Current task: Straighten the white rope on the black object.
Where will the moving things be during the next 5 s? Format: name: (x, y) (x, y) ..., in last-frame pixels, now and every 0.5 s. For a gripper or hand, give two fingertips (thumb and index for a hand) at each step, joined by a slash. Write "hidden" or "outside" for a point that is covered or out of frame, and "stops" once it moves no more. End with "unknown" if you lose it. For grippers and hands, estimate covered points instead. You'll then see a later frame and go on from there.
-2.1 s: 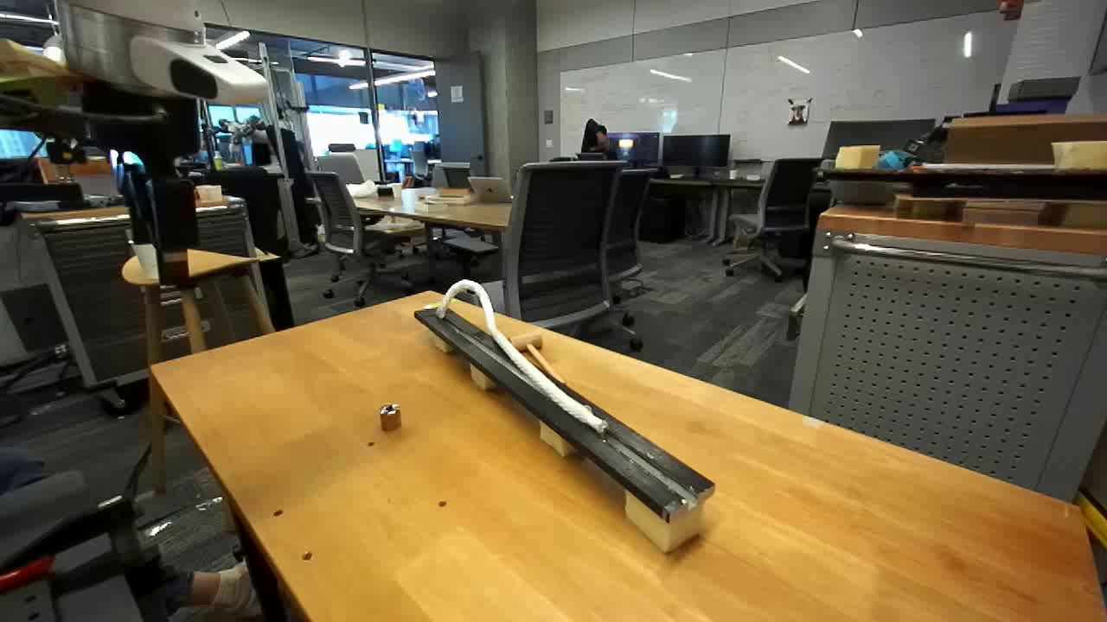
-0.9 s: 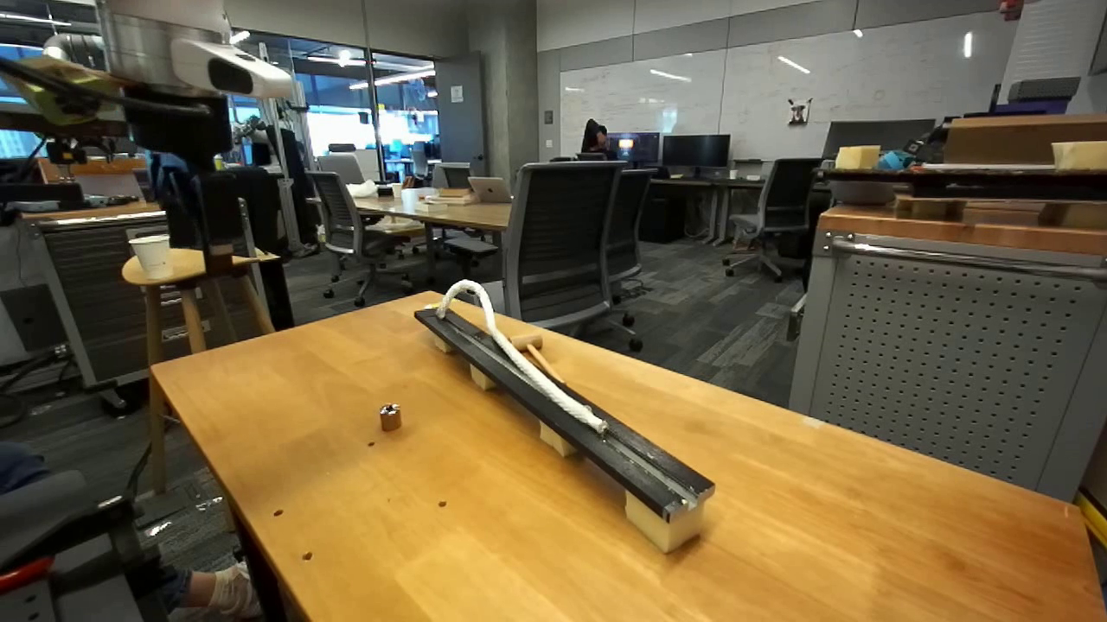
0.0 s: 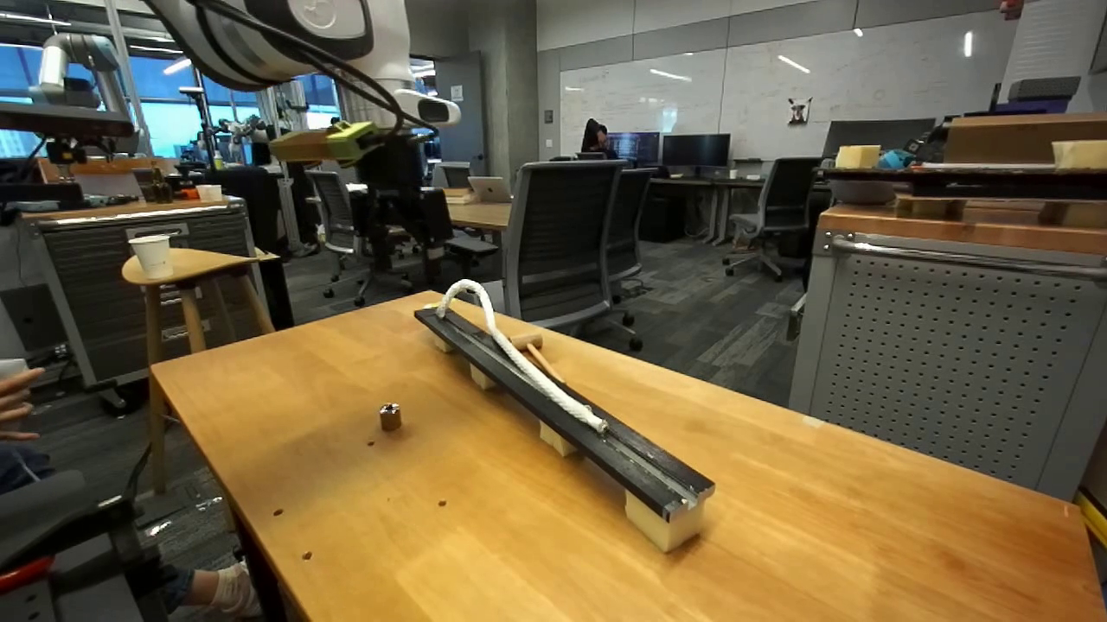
human hand: (14, 365)/(43, 370) (69, 353)/(110, 352) outside outside outside outside outside outside outside outside outside
gripper: (432, 277)/(385, 271) (501, 277)/(453, 274) (516, 274)/(469, 272) (516, 281)/(467, 279) (563, 313)/(502, 313) (593, 353)/(524, 351) (598, 374)/(529, 371) (597, 388)/(528, 384) (590, 410)/(522, 404) (584, 407)/(545, 404) (573, 401)/(568, 401)

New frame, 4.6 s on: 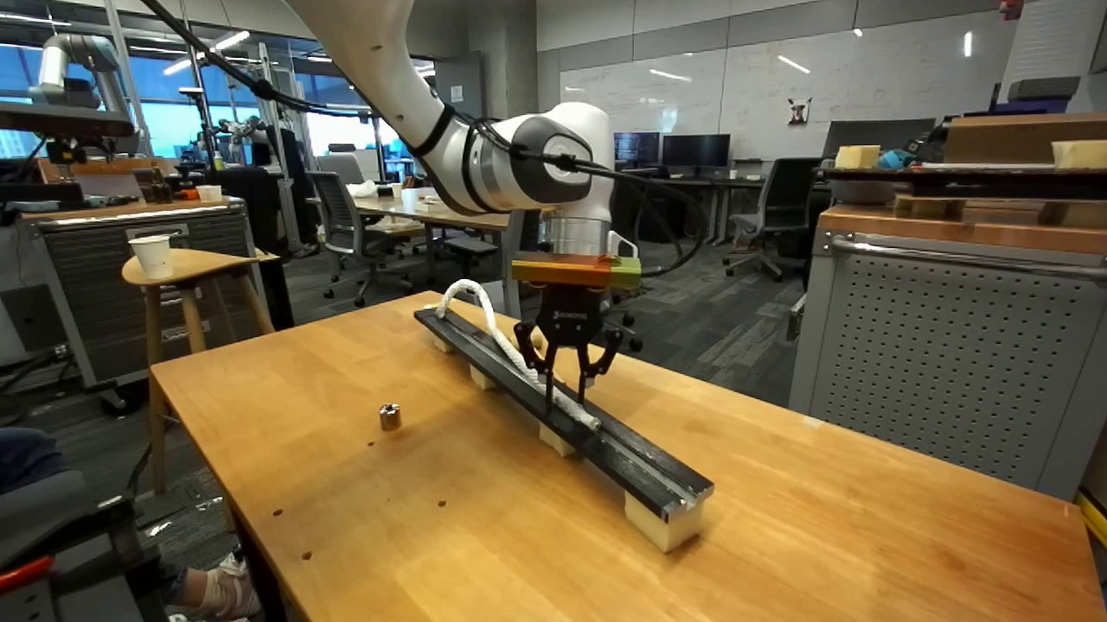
white rope: (515, 356) (512, 348) (523, 352) (535, 355) (548, 356) (561, 357) (551, 367) (536, 378) (541, 384) (553, 389) (558, 396)
gripper: (582, 406)/(551, 404) (574, 401)/(569, 401) (593, 404)/(588, 404) (623, 404)/(617, 404) (661, 391)/(656, 391) (678, 393)/(672, 393) (647, 425)/(642, 425) (619, 433)/(614, 434) (623, 435)/(618, 436) (646, 429)/(642, 430) (644, 453)/(639, 454)

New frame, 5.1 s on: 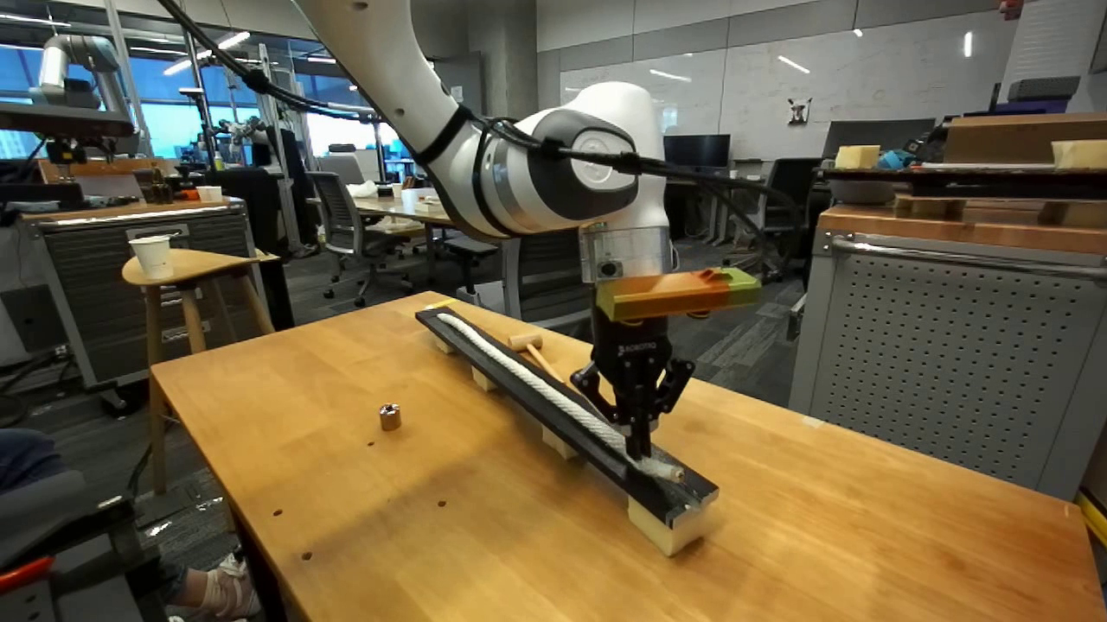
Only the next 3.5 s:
gripper: (644, 456)/(639, 457) (647, 456)/(642, 457) (653, 454)/(648, 455) (656, 454)/(649, 456) (693, 452)/(640, 464) (700, 432)/(619, 441) (683, 398)/(601, 397) (674, 388)/(595, 380)

